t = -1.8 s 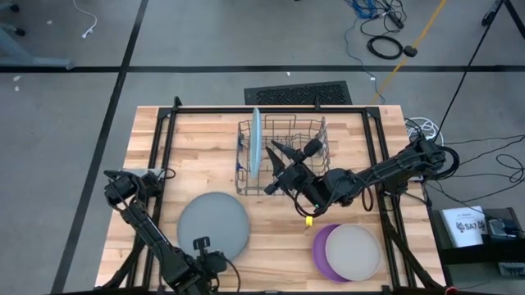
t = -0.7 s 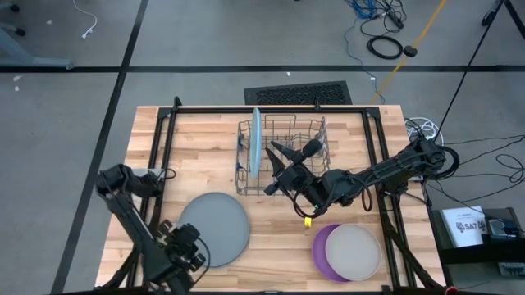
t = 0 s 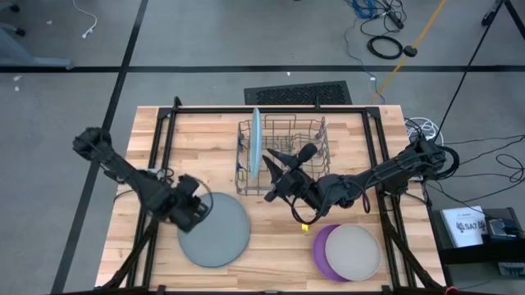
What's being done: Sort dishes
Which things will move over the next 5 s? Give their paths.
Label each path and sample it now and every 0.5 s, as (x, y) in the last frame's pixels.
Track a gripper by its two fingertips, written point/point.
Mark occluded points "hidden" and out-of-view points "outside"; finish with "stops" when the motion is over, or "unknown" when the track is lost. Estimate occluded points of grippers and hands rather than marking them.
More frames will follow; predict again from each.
grey plate: (213, 229) (213, 229) (213, 229) (214, 229) (216, 228) (218, 227) (221, 230) (227, 231) stops
robot's left gripper: (193, 193)/(199, 198) (211, 181)/(215, 188) (216, 188)/(218, 196) (217, 189)/(217, 197) (215, 192)/(215, 193) (214, 191)/(214, 191) (220, 193)/(220, 193) (223, 195)/(223, 195) stops
robot's right gripper: (263, 155)/(268, 150) (263, 157)/(267, 151) (263, 158)/(267, 152) (263, 157)/(267, 152) (263, 158)/(267, 152) (262, 161)/(266, 155) (264, 232)/(262, 226) (266, 243)/(263, 238) (261, 249)/(258, 244) stops

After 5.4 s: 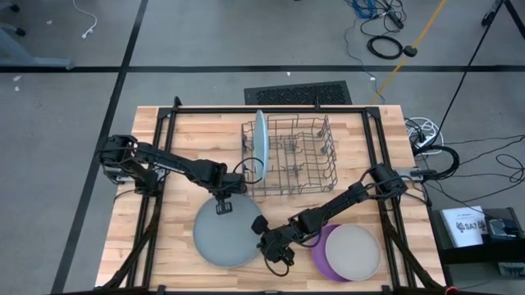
grey plate: (230, 230) (230, 231) (231, 231) (230, 231) (230, 230) (229, 230) (227, 227) (224, 223) (223, 220) (224, 216) (225, 214)
robot's left gripper: (226, 194)/(227, 194) (226, 195)/(226, 195) (226, 195)/(226, 195) (226, 195)/(226, 195) (226, 195)/(226, 195) (226, 194)/(226, 194) (232, 188)/(232, 188) (229, 196)/(229, 203) (223, 223)/(220, 231) (223, 230)/(221, 238) (225, 227)/(225, 234)
robot's right gripper: (258, 246)/(258, 245) (260, 250)/(258, 246) (262, 253)/(259, 250) (259, 254)/(257, 252) (260, 250)/(258, 249) (258, 248)/(258, 248) (257, 248)/(257, 248) (252, 245)/(252, 245) (251, 238)/(251, 238) (252, 236)/(252, 236) (251, 234)/(251, 234)

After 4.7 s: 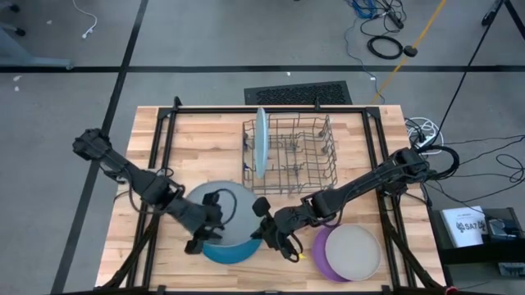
grey plate: (224, 214) (225, 214) (227, 214) (227, 213) (225, 211) (224, 208) (225, 210) (226, 216) (226, 212) (229, 183) (232, 145)
robot's left gripper: (225, 229)/(222, 237) (224, 228)/(224, 235) (223, 225)/(220, 232) (217, 221)/(214, 229) (213, 229)/(209, 238) (211, 225)/(208, 234) (209, 230)/(207, 236) (206, 235)/(206, 235) (202, 226)/(202, 226) (207, 200)/(207, 200) (218, 167)/(218, 167)
robot's right gripper: (251, 236)/(251, 236) (250, 232)/(250, 232) (252, 233)/(252, 233) (253, 230)/(253, 230) (252, 227)/(252, 227) (252, 227)/(252, 227) (252, 227)/(252, 227) (251, 227)/(251, 226) (255, 229)/(252, 223) (271, 220)/(270, 213) (275, 214)/(274, 208)

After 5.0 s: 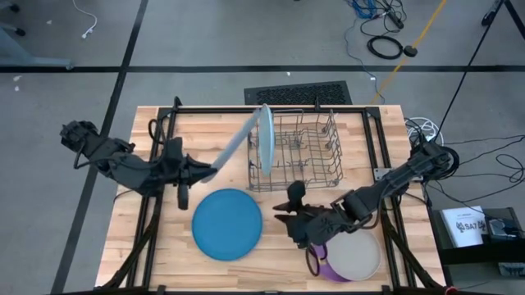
grey plate: (232, 145) (239, 134) (248, 133) (249, 132) (250, 131) (251, 131) (253, 133) (254, 135) (255, 136) stops
robot's left gripper: (218, 167)/(218, 167) (232, 158)/(232, 158) (242, 150)/(242, 150) (248, 141)/(248, 141) (254, 142)/(254, 142) (250, 138)/(250, 138) (248, 140)/(248, 140) (255, 144)/(255, 144) (254, 149)/(257, 151) (248, 146)/(253, 151) (244, 141)/(250, 145)
robot's right gripper: (275, 214)/(274, 208) (295, 199)/(296, 191) (311, 211)/(312, 203) (313, 212)/(314, 204) stops

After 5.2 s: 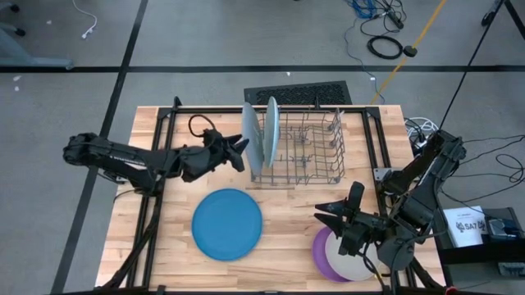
grey plate: (253, 139) (254, 139) (255, 136) (256, 120) (259, 119) (259, 120) (259, 119) (259, 119) (259, 119) (259, 119) (258, 124)
robot's left gripper: (242, 135)/(249, 140) (246, 131)/(252, 135) (247, 126)/(249, 127) (250, 121)/(250, 121) (254, 125)/(254, 125) (254, 128)/(255, 129) (254, 133)/(259, 136) stops
robot's right gripper: (314, 214)/(316, 207) (314, 214)/(316, 207) (314, 214)/(316, 207) (314, 214)/(316, 207) (314, 214)/(316, 207) (314, 214)/(316, 207) (314, 214)/(316, 207) (304, 195)/(305, 188) (294, 184)/(295, 172) (295, 176)/(296, 169) (293, 176)/(293, 175)

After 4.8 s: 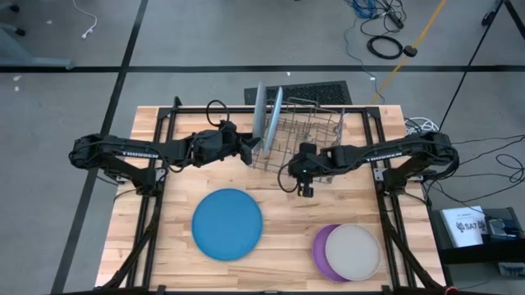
grey plate: (259, 119) (257, 133) (256, 143) (257, 143) (264, 141) (266, 142) (264, 145) (259, 150) (256, 154) (258, 152) (259, 147)
teal blue plate: (227, 225) (227, 225) (226, 225) (226, 225) (226, 225) (226, 225) (226, 225) (223, 230) (217, 237) stops
light blue plate: (273, 122) (266, 135) (266, 144) (271, 145) (282, 143) (284, 144) (282, 146) (272, 153) (263, 160) (263, 156) (267, 153)
wire dish rack: (297, 139) (292, 149) (294, 157) (297, 160) (302, 165) (304, 167) (304, 166) (297, 166) stops
robot's left gripper: (255, 135)/(260, 139) (259, 143)/(263, 148) (259, 148)/(263, 153) (256, 152)/(260, 156) (260, 160)/(262, 162) (261, 161)/(265, 167) (261, 164)/(266, 171) (263, 165)/(267, 173) (263, 168)/(267, 176) (263, 172)/(264, 173) (257, 166)/(258, 167)
robot's right gripper: (293, 175)/(293, 171) (296, 186)/(296, 185) (298, 195)/(298, 194) (297, 201)/(296, 196) (297, 203)/(296, 196) (297, 203)/(296, 196) (297, 203)/(296, 197) (302, 205)/(302, 204) (299, 206)/(299, 205) (297, 203)/(296, 202) (296, 205)/(295, 202)

